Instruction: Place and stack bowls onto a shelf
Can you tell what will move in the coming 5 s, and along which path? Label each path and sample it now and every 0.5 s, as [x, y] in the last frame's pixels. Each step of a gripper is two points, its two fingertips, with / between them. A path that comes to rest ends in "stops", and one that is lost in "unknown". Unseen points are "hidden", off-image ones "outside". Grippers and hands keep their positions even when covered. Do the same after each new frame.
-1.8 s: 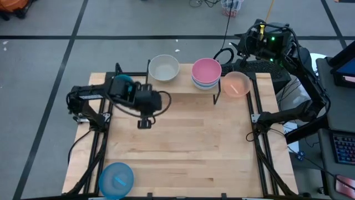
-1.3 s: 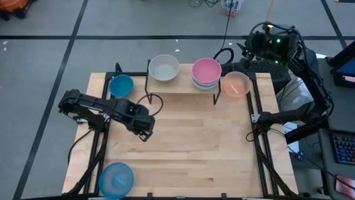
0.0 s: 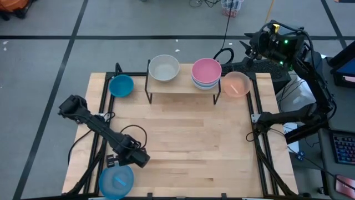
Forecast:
translucent blue bowl: [116, 181] [116, 181] [116, 181] [116, 181] [116, 181] [116, 181] [116, 181] [116, 179] [116, 176] [114, 172] [114, 154]
robot's left gripper: [126, 164]/[128, 164] [125, 169]/[127, 168] [131, 167]/[134, 166] [132, 167]/[134, 167] [128, 170]/[130, 170] [131, 168]/[133, 167] [129, 169]/[131, 169] [129, 169]/[131, 169] [132, 171]/[134, 171] [131, 172]/[131, 172] [130, 161]/[131, 161]

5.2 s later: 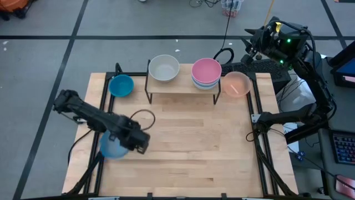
translucent blue bowl: [115, 143] [132, 103] [141, 75] [154, 64] [161, 62] [165, 63] [165, 64] [165, 64] [164, 65] stops
robot's left gripper: [131, 149]/[131, 149] [134, 121]/[134, 121] [138, 92]/[138, 92] [148, 77]/[148, 77] [157, 79]/[157, 79] [158, 79]/[158, 80] [161, 75]/[160, 76] [157, 79]/[157, 80] stops

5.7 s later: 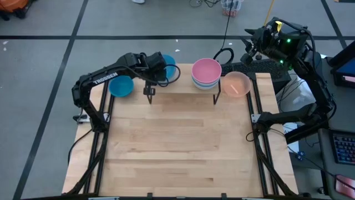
robot's left gripper: [157, 77]/[156, 80] [155, 77]/[155, 81] [157, 77]/[157, 81] [159, 78]/[159, 81] [156, 69]/[157, 73] [145, 60]/[146, 63] [136, 55]/[137, 58] stops
robot's right gripper: [240, 36]/[245, 30] [240, 36]/[245, 30] [240, 36]/[245, 30] [240, 36]/[245, 30] [241, 46]/[245, 40] [246, 66]/[250, 61] [238, 82]/[242, 78] [239, 98]/[239, 93] [229, 96]/[231, 92] [231, 75]/[235, 74] [236, 71]/[241, 72]

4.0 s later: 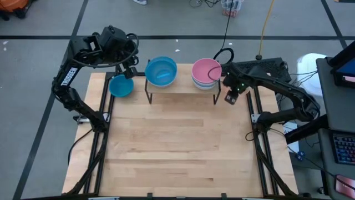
translucent peach bowl: [236, 84] [236, 84] [236, 84] [236, 83] [236, 82] [236, 81] [236, 82] [236, 82] [237, 81] [241, 81] [246, 82]
robot's right gripper: [229, 96]/[231, 92] [231, 75]/[235, 74] [236, 71]/[241, 72] [236, 86]/[240, 85] [235, 94]/[238, 92] [236, 96]/[238, 94] [233, 95]/[235, 91] [233, 95]/[235, 91] [233, 91]/[234, 90] [234, 92]/[234, 92] [238, 94]/[238, 94]

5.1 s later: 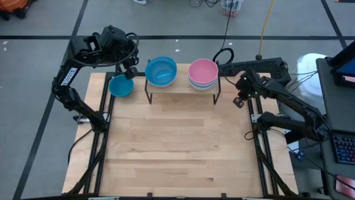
translucent peach bowl: [247, 83] [248, 77] [256, 66] [231, 58] [205, 51] [182, 50] [170, 56] [167, 64] [167, 67] [167, 70] [167, 72]
robot's left gripper: [137, 56]/[138, 59] [137, 56]/[138, 59] [137, 56]/[138, 59] [137, 56]/[138, 59] [136, 55]/[138, 58] [129, 49]/[131, 52] [121, 45]/[123, 48] [121, 45]/[123, 48] [121, 45]/[123, 48] [120, 49]/[123, 52] [119, 59]/[122, 61]
robot's right gripper: [238, 94]/[238, 94] [239, 90]/[239, 90] [246, 81]/[246, 81] [240, 68]/[240, 68] [208, 65]/[208, 65] [181, 71]/[181, 71] [171, 74]/[171, 74] [170, 80]/[170, 80] [168, 84]/[168, 82] [169, 79]/[169, 73] [187, 60]/[188, 53]

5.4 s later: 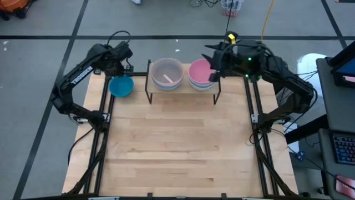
robot's left gripper: [115, 74]/[118, 74] [119, 84]/[121, 84] [118, 83]/[120, 84] [117, 92]/[121, 92] [119, 96]/[122, 94] [120, 97]/[123, 94] [120, 100]/[122, 98] [120, 95]/[122, 92] [119, 98]/[121, 95] stops
robot's right gripper: [203, 54]/[205, 46] [208, 54]/[210, 47] [208, 54]/[210, 47] [208, 55]/[210, 48] [208, 56]/[211, 49] [210, 59]/[211, 52] stops

